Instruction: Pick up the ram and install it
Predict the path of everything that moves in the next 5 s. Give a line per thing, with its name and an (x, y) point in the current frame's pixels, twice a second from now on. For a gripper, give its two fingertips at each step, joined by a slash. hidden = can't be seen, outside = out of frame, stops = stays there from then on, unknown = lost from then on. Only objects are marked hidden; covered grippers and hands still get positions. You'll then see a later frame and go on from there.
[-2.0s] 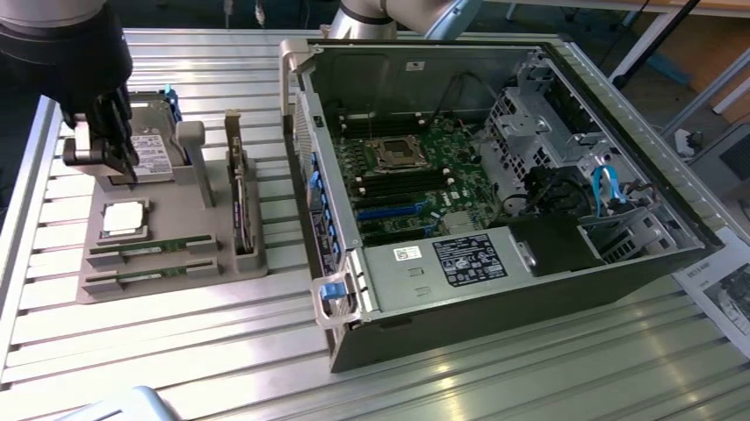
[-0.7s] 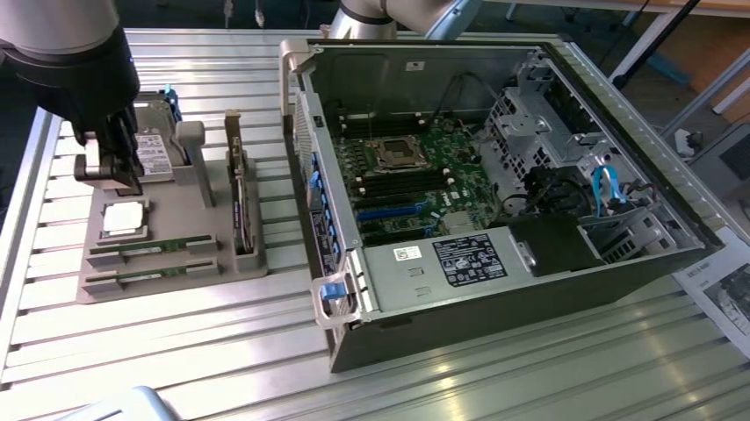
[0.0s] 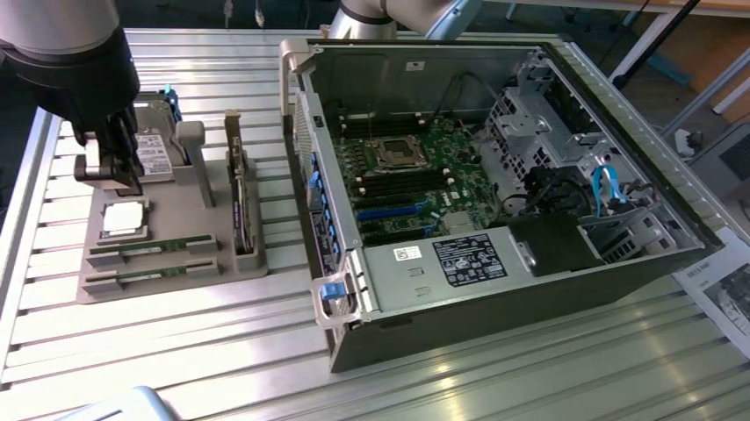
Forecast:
gripper: (128, 187)/(120, 199) (127, 189)/(118, 201) (123, 193)/(114, 205) (121, 195)/(112, 207) (121, 195)/(112, 208) (122, 201)/(113, 213) (124, 207)/(115, 219) (126, 213)/(117, 225) (127, 218)/(119, 230) stops

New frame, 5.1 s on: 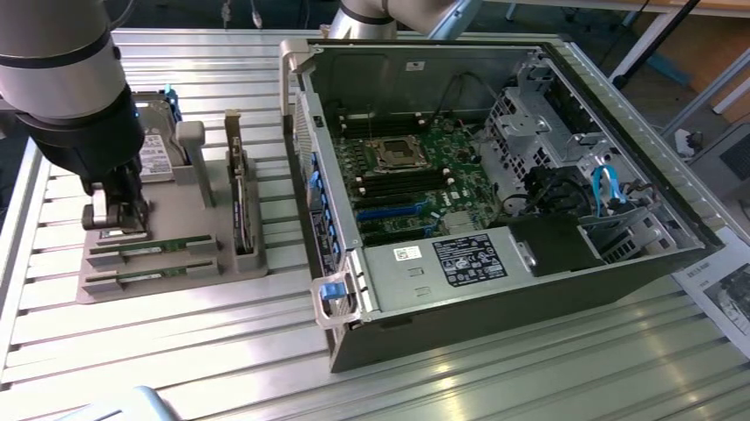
gripper: (125, 221)/(116, 234) (121, 225)/(112, 238) (117, 229)/(108, 242) (112, 234)/(102, 248) (110, 236)/(101, 249) (111, 237)/(101, 250) (113, 241)/(103, 255) (114, 246)/(105, 260) (116, 251)/(107, 265) (117, 256)/(108, 270) (118, 258)/(109, 272)

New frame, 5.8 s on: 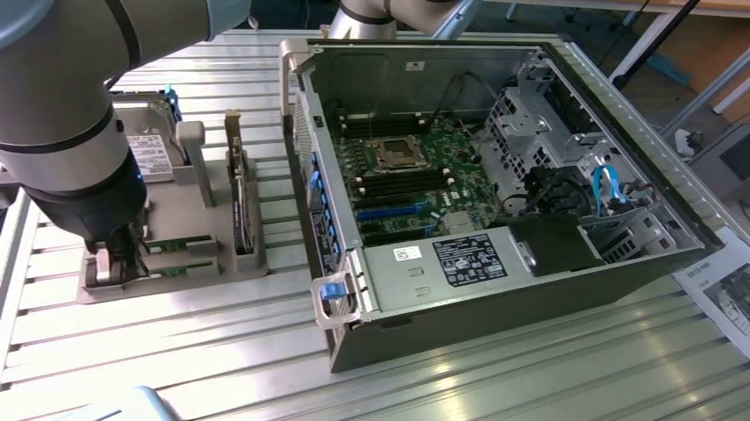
gripper: (116, 261)/(107, 275) (114, 264)/(105, 278) (114, 265)/(105, 279) (116, 270)/(107, 285) (116, 272)/(107, 286) (119, 272)/(110, 286) (127, 273)/(118, 287) (132, 273)/(123, 288) stops

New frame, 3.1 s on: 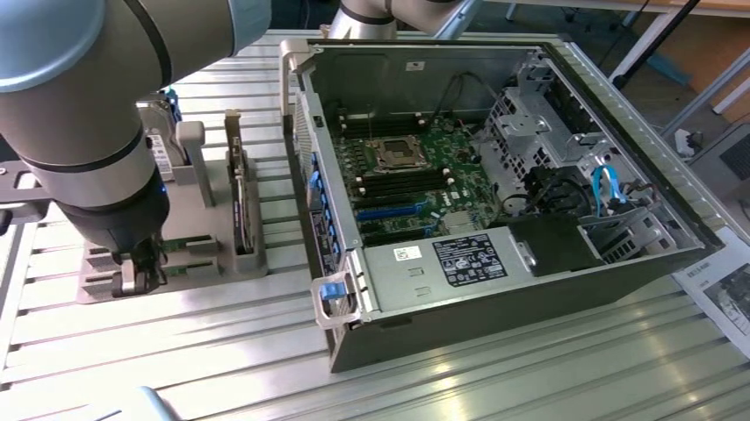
gripper: (128, 273)/(120, 287) (132, 273)/(123, 288) (133, 273)/(124, 287) (134, 272)/(125, 286) (136, 271)/(127, 286) (137, 270)/(129, 284) stops

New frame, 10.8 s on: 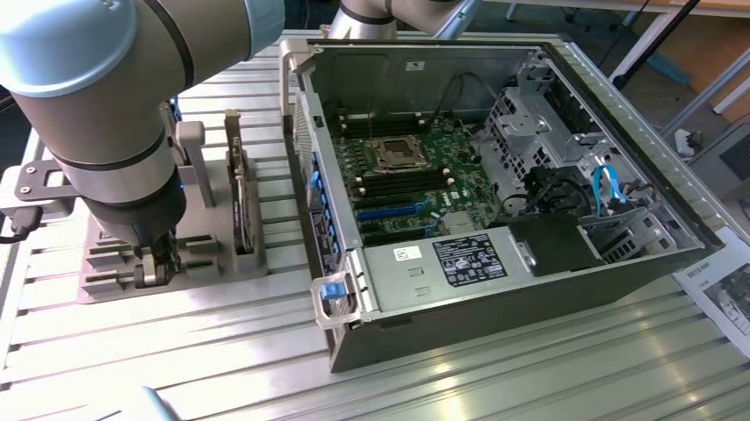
green RAM stick: (152, 274) (152, 274) (152, 274) (150, 271) (147, 266) (144, 262) (139, 255) (133, 248) (123, 235) (114, 222) (102, 206)
gripper: (142, 277)/(141, 280) (142, 278)/(141, 279) (142, 278)/(141, 279) (141, 276)/(140, 277) (138, 271)/(137, 272) (135, 265)/(134, 266) (132, 261)/(132, 262) (126, 248)/(125, 250) (115, 229)/(115, 230) (106, 211)/(105, 212) (96, 194)/(96, 195)

